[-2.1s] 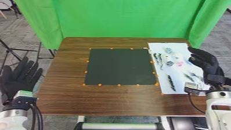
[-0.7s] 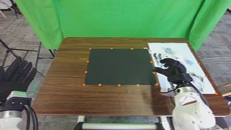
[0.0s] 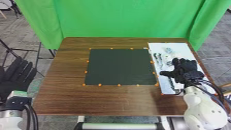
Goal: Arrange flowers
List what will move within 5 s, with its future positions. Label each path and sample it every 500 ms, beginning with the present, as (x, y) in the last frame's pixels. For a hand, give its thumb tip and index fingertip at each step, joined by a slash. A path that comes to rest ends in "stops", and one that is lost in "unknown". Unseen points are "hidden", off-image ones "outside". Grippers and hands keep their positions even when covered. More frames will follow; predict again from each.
left robot hand: (1, 67)/(19, 57) (1, 67)/(20, 58) (2, 68)/(21, 58) (3, 68)/(23, 59) (5, 68)/(25, 59) (7, 68)/(27, 60) (8, 68)/(28, 60) (9, 68)/(28, 60) (4, 67)/(24, 59) (15, 64)/(33, 57) (27, 62)/(44, 56)
right robot hand: (160, 73)/(174, 61) (163, 78)/(173, 67) (166, 81)/(172, 72) (167, 83)/(171, 77) (165, 84)/(169, 80) (164, 84)/(167, 80) (161, 83)/(165, 77) (145, 71)/(147, 65) (115, 65)/(116, 61) (102, 72)/(104, 67) (100, 77)/(102, 71)

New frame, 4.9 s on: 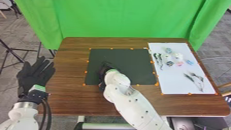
branched green sprig: (195, 80) (195, 80) (195, 80) (195, 80) (195, 80) (195, 80) (194, 81) (185, 78) (165, 70) (137, 70) (123, 73)
left robot hand: (26, 62)/(43, 56) (27, 62)/(44, 56) (22, 64)/(39, 58) (16, 66)/(34, 59) (12, 68)/(30, 60) (9, 69)/(28, 61) (10, 70)/(28, 62) (11, 71)/(29, 63) (11, 72)/(30, 64) (14, 72)/(33, 65) (17, 71)/(35, 64)
right robot hand: (100, 77)/(102, 72) (100, 77)/(102, 70) (112, 69)/(118, 61) (125, 60)/(133, 51) (149, 61)/(159, 52) (191, 74)/(201, 68) (194, 81)/(201, 77) (188, 79)/(191, 75) (168, 70)/(172, 65) (139, 69)/(142, 64) (126, 72)/(129, 67)

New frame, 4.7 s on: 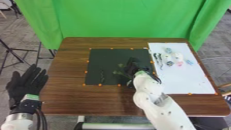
branched green sprig: (123, 72) (122, 73) (121, 74) (121, 75) (120, 75) stops
left robot hand: (16, 72)/(34, 64) (18, 71)/(36, 63) (20, 70)/(37, 63) (22, 69)/(38, 62) (23, 69)/(39, 62) (24, 69)/(40, 63) (20, 69)/(37, 62) (15, 69)/(32, 61) (12, 70)/(30, 62) (13, 70)/(31, 63) (15, 70)/(33, 63)
right robot hand: (125, 71)/(128, 66) (127, 72)/(130, 67) (128, 74)/(132, 68) (128, 76)/(132, 69) (124, 78)/(127, 72) (120, 80)/(122, 74) (127, 73)/(132, 66) (141, 62)/(149, 55) (149, 59)/(153, 53) (154, 63)/(159, 57) (156, 65)/(159, 60)

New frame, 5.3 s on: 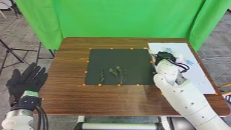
two-stemmed green sprig: (157, 60) (154, 62) (149, 64) (140, 72) (139, 75) stops
left robot hand: (16, 69)/(34, 63) (16, 69)/(34, 62) (15, 69)/(33, 62) (17, 67)/(35, 61) (12, 66)/(30, 60) (13, 66)/(31, 60) (14, 67)/(32, 61) (13, 68)/(31, 61) (16, 69)/(33, 62) stops
right robot hand: (155, 64)/(158, 59) (154, 68)/(157, 63) (149, 70)/(153, 66) (140, 77)/(143, 72) (139, 80)/(141, 74) (134, 79)/(141, 72) (140, 74)/(149, 67) (160, 66)/(164, 57) (164, 66)/(168, 58) (167, 67)/(171, 61) (166, 66)/(169, 60)

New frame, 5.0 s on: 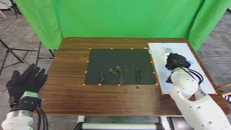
dark blue flower: hidden hidden (108, 59) hidden hidden hidden (95, 75) stops
left robot hand: (16, 71)/(34, 64) (24, 65)/(41, 59) (32, 55)/(48, 51) (35, 50)/(51, 46) (36, 52)/(52, 48) (35, 56)/(51, 51) (33, 59)/(49, 54) (32, 61)/(48, 56) (24, 64)/(40, 58) (24, 65)/(40, 58) (26, 66)/(42, 59)
right robot hand: (166, 66)/(169, 60) (136, 59)/(138, 53) (107, 59)/(107, 54) (92, 68)/(91, 62) (90, 72)/(90, 67) (92, 74)/(92, 68) (93, 75)/(92, 69) (92, 75)/(93, 67) (132, 54)/(134, 46) (173, 65)/(178, 57) (174, 65)/(178, 58)

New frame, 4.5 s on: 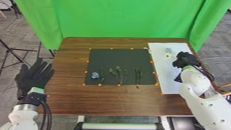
pink flower: hidden hidden hidden hidden (125, 53) (99, 64) (100, 64) hidden (97, 68) (96, 71) (96, 70)
left robot hand: (24, 65)/(40, 58) (26, 66)/(42, 59) (27, 67)/(44, 60) (28, 67)/(45, 60) (31, 66)/(47, 60) (38, 63)/(54, 58) (40, 62)/(55, 57) (40, 62)/(55, 58) (41, 62)/(56, 58) (42, 63)/(58, 58) (43, 63)/(58, 58)
right robot hand: (173, 65)/(178, 57) (174, 65)/(178, 58) (176, 66)/(179, 60) (164, 60)/(167, 55) (125, 55)/(126, 49) (99, 65)/(99, 59) (99, 66)/(100, 60) (98, 69)/(99, 62) (98, 68)/(98, 60) (99, 68)/(98, 61) (97, 70)/(96, 63)

